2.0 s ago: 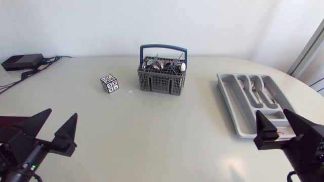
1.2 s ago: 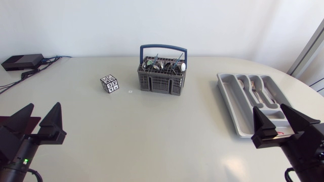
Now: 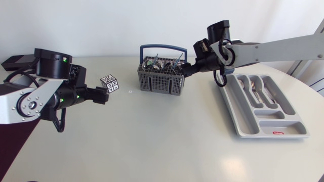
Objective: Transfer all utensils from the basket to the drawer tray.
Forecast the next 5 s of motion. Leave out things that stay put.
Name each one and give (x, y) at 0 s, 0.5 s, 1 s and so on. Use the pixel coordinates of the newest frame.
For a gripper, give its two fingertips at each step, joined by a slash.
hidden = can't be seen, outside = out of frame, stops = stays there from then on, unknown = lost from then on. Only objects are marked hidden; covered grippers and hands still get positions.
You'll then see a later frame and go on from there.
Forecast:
grey cutlery basket with blue handle: (162, 74) (162, 74) (164, 79) (163, 88) (162, 98) (161, 106) (157, 105) (154, 105) stops
small metal spoon: (175, 74) (175, 74) (179, 79) (180, 88) (181, 97) (181, 104) (178, 103) (174, 103) (173, 105) (175, 108) (175, 108)
small metal spoon: (169, 71) (169, 71) (172, 77) (172, 87) (173, 96) (173, 104) (170, 104) (167, 105) (169, 107) (171, 110) (171, 110)
blue straw: (175, 66) (175, 66) (176, 70) (175, 78) (173, 86) (171, 92) (168, 92) (165, 92) (165, 93) (169, 97) (169, 97)
white plastic spoon: (182, 72) (182, 72) (185, 77) (185, 83) (185, 89) (184, 94) (181, 95) (178, 95) (177, 99) (181, 103) (181, 103)
robot's left gripper: (85, 87)/(106, 91) (83, 81)/(106, 85) (86, 82)/(108, 87) (98, 86)/(119, 93) (102, 100)/(116, 107) (120, 111)/(126, 115) (116, 103)/(121, 105) (112, 101)/(118, 104) (117, 100)/(122, 102) (121, 97)/(127, 99) (104, 92)/(115, 98)
robot's right gripper: (182, 71)/(198, 66) (182, 59)/(188, 57) (186, 63)/(188, 63) (182, 81)/(189, 78) (200, 89)/(212, 84) (195, 103)/(198, 102) (184, 104)/(186, 103) (187, 95)/(189, 94) (180, 102)/(182, 101) (185, 105)/(187, 104) (189, 103)/(202, 96)

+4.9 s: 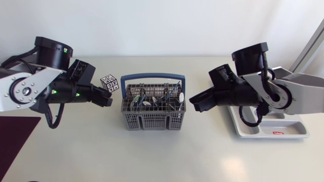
small metal spoon: (175, 108) (175, 108) (175, 108) (175, 108) (175, 108) (177, 99) (200, 92) (239, 99) (281, 113) (280, 120) (280, 128)
robot's left gripper: (102, 90)/(113, 95) (116, 93)/(128, 100) (116, 92)/(128, 99) (115, 92)/(127, 99) (115, 93)/(127, 100) (115, 95)/(127, 101) (116, 93)/(128, 100) (119, 91)/(131, 99) (122, 91)/(134, 98) (125, 94)/(137, 103) (125, 96)/(138, 105)
robot's right gripper: (189, 102)/(200, 96) (185, 109)/(199, 101) (176, 106)/(186, 98) (177, 105)/(181, 102) (177, 102)/(177, 102) (177, 92)/(177, 92) (199, 76)/(199, 76) (249, 92)/(249, 92) (277, 107)/(277, 107) (283, 117)/(283, 117) (280, 122)/(279, 116)

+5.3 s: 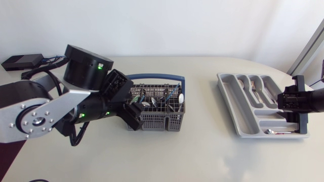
small metal spoon: (171, 110) hidden hidden hidden hidden hidden (174, 95) (181, 94) (187, 96) (190, 98) (204, 105)
robot's left gripper: (131, 95)/(144, 107) (152, 91)/(160, 111) (167, 98)/(167, 118) (175, 97)/(172, 110) (174, 104)/(173, 106) (171, 90)/(171, 90) (166, 72)/(166, 73) (173, 90)/(173, 90) (177, 89)/(177, 90) (176, 88)/(176, 88) (168, 60)/(185, 71)
robot's right gripper: (277, 115)/(276, 103) (246, 112)/(250, 96) (221, 122)/(229, 107) (215, 126)/(223, 111) (213, 127)/(221, 112) (206, 130)/(213, 113) (196, 121)/(207, 105) (187, 108)/(201, 92) (181, 102)/(186, 95) (181, 100)/(181, 99) (202, 104)/(202, 104)

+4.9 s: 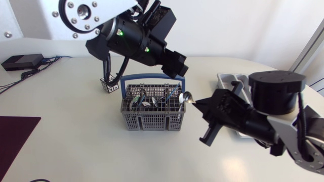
small metal spoon: (195, 103) (238, 113) (268, 123) (279, 130) stops
blue straw: (169, 98) (169, 98) hidden hidden hidden hidden hidden hidden (172, 87) (175, 76) (177, 79)
robot's left gripper: (177, 64)/(177, 64) (167, 80)/(179, 95) (170, 76)/(182, 93) (168, 81)/(180, 97) (171, 86)/(181, 98) (175, 82)/(185, 94) (180, 84)/(181, 85) (180, 76)/(180, 77) (186, 62)/(187, 63) (182, 49)/(183, 50) (181, 56)/(182, 56)
robot's right gripper: (193, 104)/(193, 104) (234, 116)/(234, 116) (264, 125)/(264, 125) (275, 132)/(275, 132) (276, 130)/(277, 119) (268, 140)/(272, 121) (261, 143)/(266, 123) (257, 140)/(262, 120) (241, 127)/(249, 105) (205, 106)/(215, 88) (175, 89)/(182, 80)

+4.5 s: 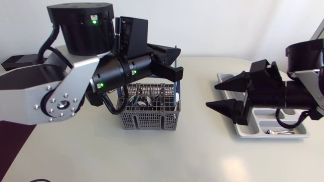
blue straw: (175, 76) (177, 79) (178, 82) (207, 90) (236, 93) (243, 99) (241, 103) (239, 106) (237, 109) stops
robot's left gripper: (182, 49)/(183, 50) (181, 56)/(182, 56) (181, 55)/(182, 55) (158, 29)/(171, 26) (168, 74)/(181, 78) (167, 80)/(181, 88) (172, 86)/(185, 95) (174, 97)/(183, 103) (173, 93)/(180, 97) (181, 96)/(182, 96) (183, 87)/(183, 87)
robot's right gripper: (205, 106)/(215, 88) (175, 89)/(182, 80) (173, 88)/(174, 87) (194, 100)/(194, 100) (237, 97)/(237, 96) (239, 101)/(239, 101) (233, 105)/(244, 104) (235, 104)/(251, 102) stops

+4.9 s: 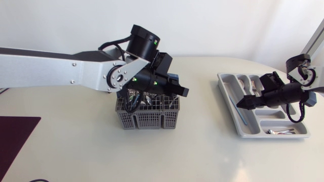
white plastic spoon: (173, 98) (177, 97) (180, 95) (183, 95) (184, 101) (207, 105) (263, 105) (276, 112) (278, 120) (281, 129) (281, 129)
robot's left gripper: (183, 90)/(183, 90) (182, 78)/(182, 78) (183, 62)/(183, 62) (187, 84)/(187, 84) (186, 85)/(186, 85) (160, 47)/(172, 45) (129, 58)/(143, 63) (114, 87)/(126, 95) (108, 97)/(120, 106) (108, 103)/(119, 113) (109, 101)/(120, 112)
robot's right gripper: (236, 107)/(251, 105) (231, 105)/(246, 102) (206, 99)/(218, 83) (180, 110)/(186, 91) (178, 104)/(179, 101) (197, 115)/(197, 115) (261, 108)/(261, 108) (286, 120)/(286, 120) (287, 134)/(294, 124) (278, 128)/(294, 110) (221, 113)/(237, 95)

